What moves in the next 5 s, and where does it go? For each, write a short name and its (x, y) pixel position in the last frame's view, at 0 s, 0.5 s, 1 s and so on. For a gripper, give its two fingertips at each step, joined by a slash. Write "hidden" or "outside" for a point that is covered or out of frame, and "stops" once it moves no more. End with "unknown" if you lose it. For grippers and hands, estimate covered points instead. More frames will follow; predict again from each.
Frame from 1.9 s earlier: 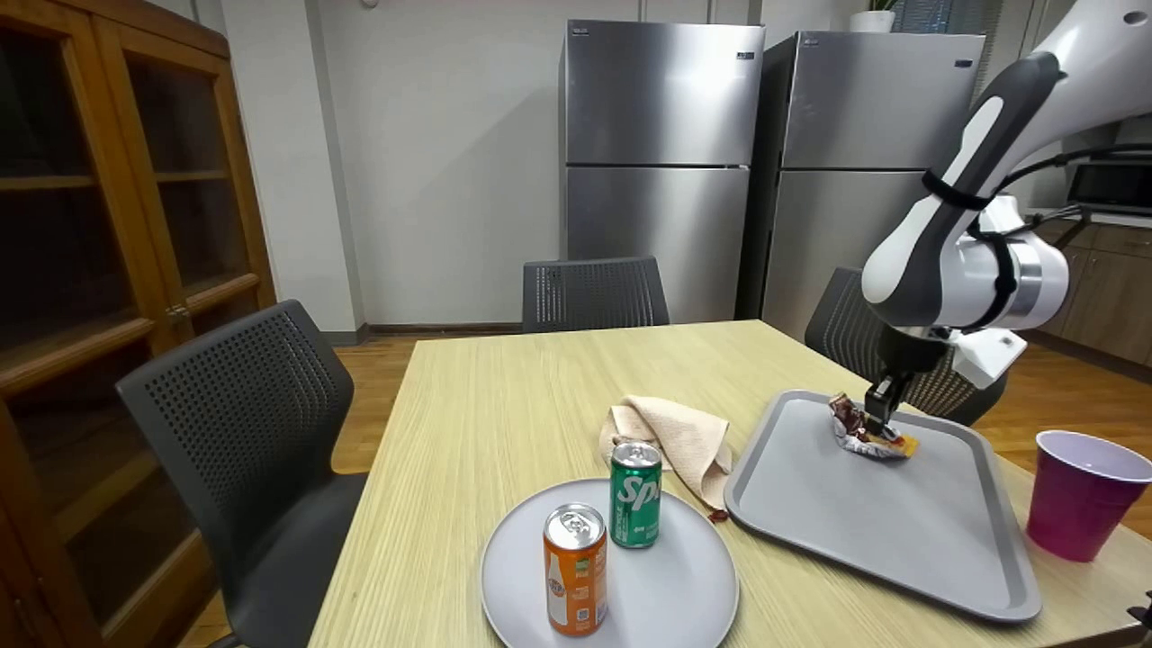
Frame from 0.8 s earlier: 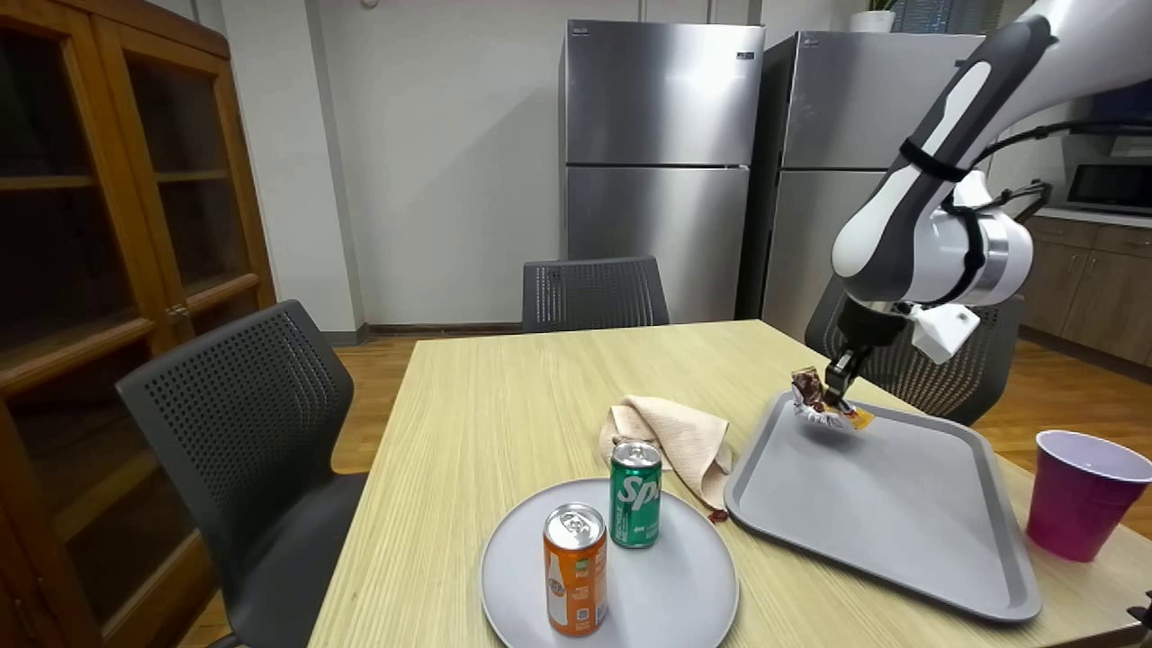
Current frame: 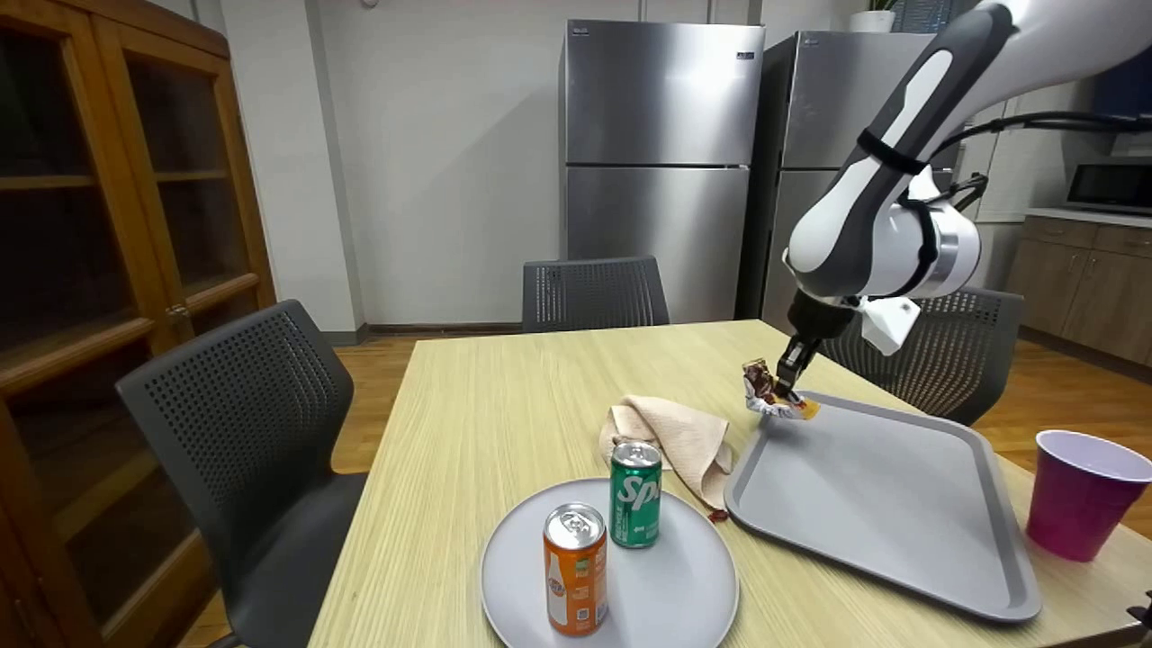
crumpled snack wrapper: (776, 394) (755, 396) (734, 399) (723, 402) stops
gripper: (781, 394)/(781, 394) (750, 389)/(749, 389) (733, 395)/(733, 396) (728, 402)/(728, 403) (729, 398)/(724, 408) (741, 381)/(727, 406) (760, 381)/(744, 410) (780, 389)/(766, 418) (783, 390)/(769, 420) (789, 376)/(763, 401) (794, 383)/(760, 403)

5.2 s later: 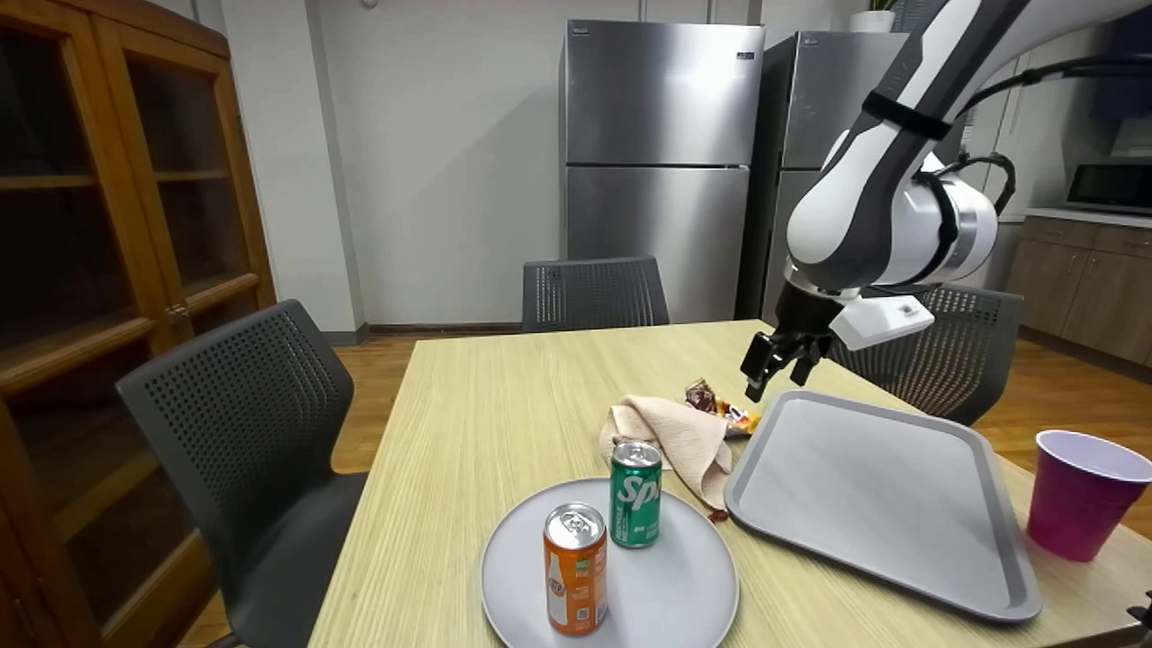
gripper: (793, 382)/(755, 400) (769, 375)/(723, 389) (737, 379)/(687, 394) (710, 379)/(658, 396) (694, 384)/(639, 399) (663, 402)/(604, 421) (651, 417)/(591, 437) (658, 429)/(597, 450) (660, 452)/(600, 475) (663, 464)/(603, 488) (651, 473)/(612, 490)

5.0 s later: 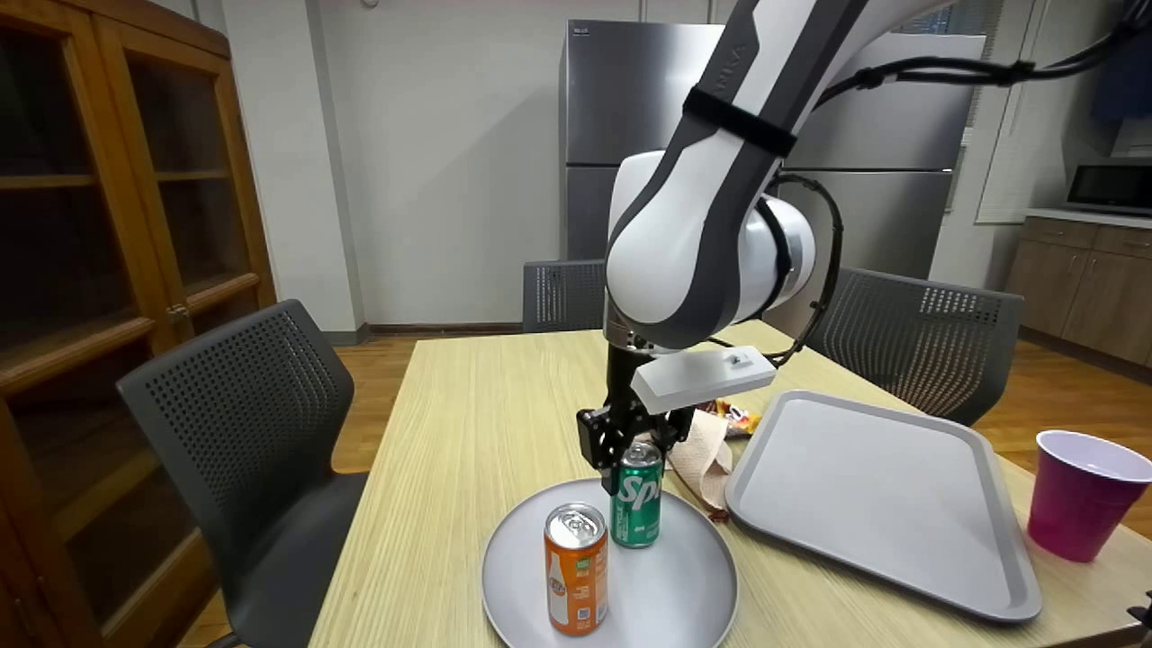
green Sprite can: (635, 495) (635, 489) (644, 462) (672, 434) (719, 424) (765, 413) (802, 411) (830, 416) (858, 421) (858, 431) (855, 440)
gripper: (651, 473)/(612, 490) (650, 472)/(611, 488) (655, 443)/(615, 456) (682, 412)/(644, 422) (723, 398)/(685, 407) (778, 393)/(739, 400) (827, 394)/(787, 399) (868, 399)/(825, 403) (881, 411)/(838, 413) (878, 418)/(835, 420) (875, 428)/(832, 430)

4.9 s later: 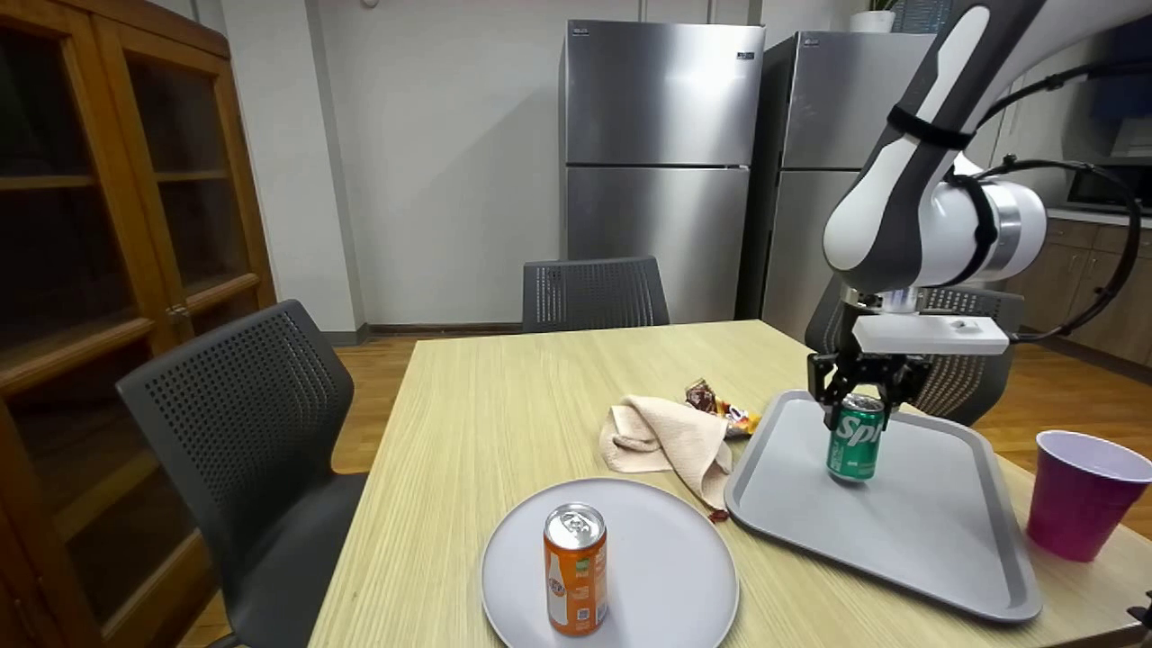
gripper: (876, 427)/(833, 428) (879, 421)/(822, 424) (873, 393)/(813, 396) (868, 374)/(809, 379) (823, 383)/(767, 394) (769, 397)/(715, 412) (727, 405)/(674, 425) (691, 406)/(636, 431) (663, 426)/(608, 461) (640, 451)/(583, 493) (618, 476)/(562, 523)

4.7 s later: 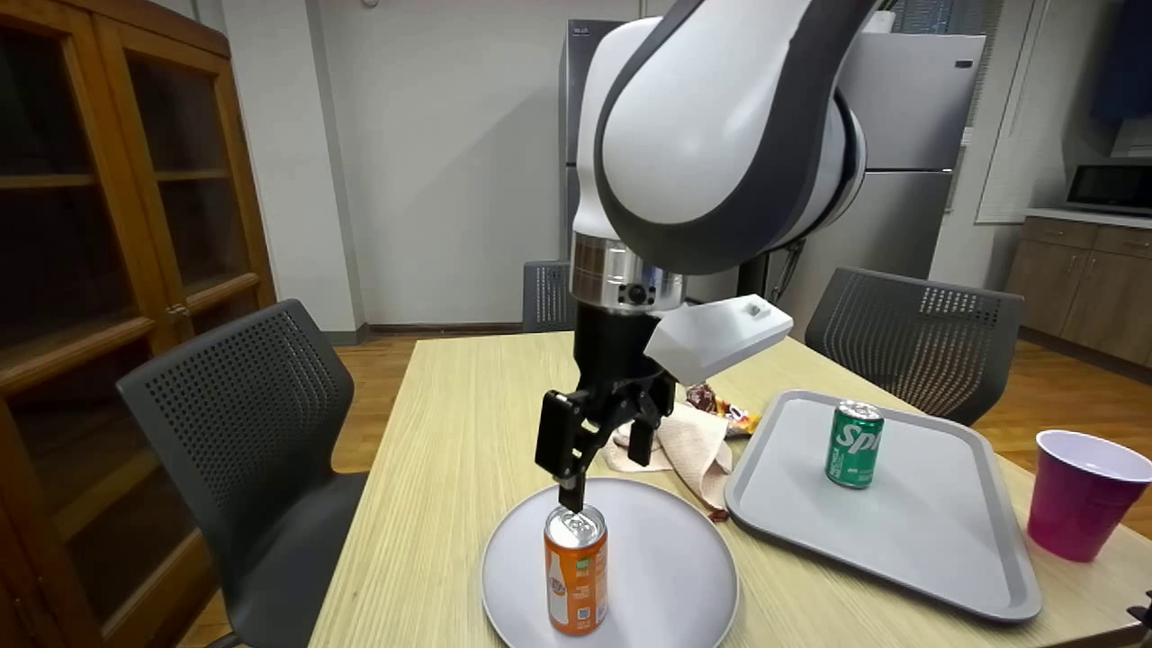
orange soda can: (576, 569) (576, 569) (576, 569) (576, 569) (576, 569) (576, 569) (576, 569) (576, 569) (575, 571) (575, 572) (593, 542)
gripper: (632, 460)/(575, 504) (612, 483)/(557, 533) (595, 502)/(541, 554) (597, 518)/(546, 571) (600, 523)/(549, 577) (600, 523)/(549, 577) (598, 531)/(547, 587) (600, 529)/(549, 586) (594, 545)/(557, 588) (593, 551)/(559, 593) (609, 514)/(574, 552)

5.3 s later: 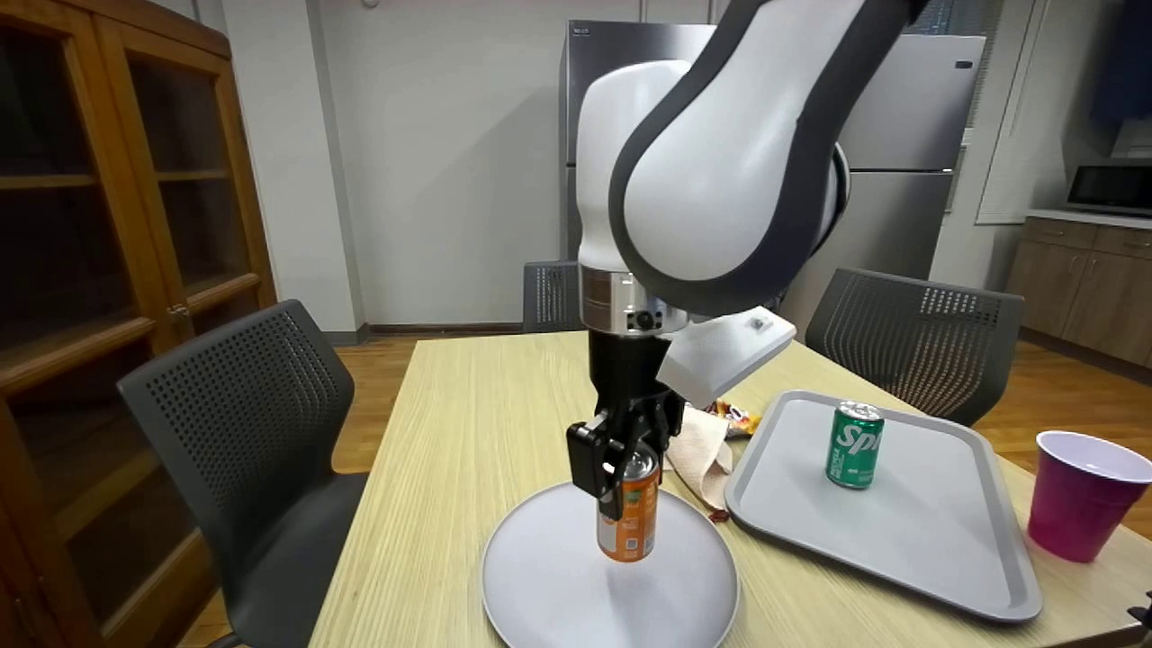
orange soda can: (628, 502) (707, 494) (769, 482) (827, 472) (865, 474) (895, 482) (914, 497) (918, 501) stops
gripper: (645, 480)/(612, 514) (727, 472)/(693, 500) (800, 471)/(765, 492) (846, 458)/(809, 475) (887, 455)/(849, 468) (923, 471)/(882, 484) (940, 485)/(896, 495) (944, 490)/(901, 499) (941, 492)/(899, 501) (940, 498)/(898, 508) (940, 474)/(879, 490)

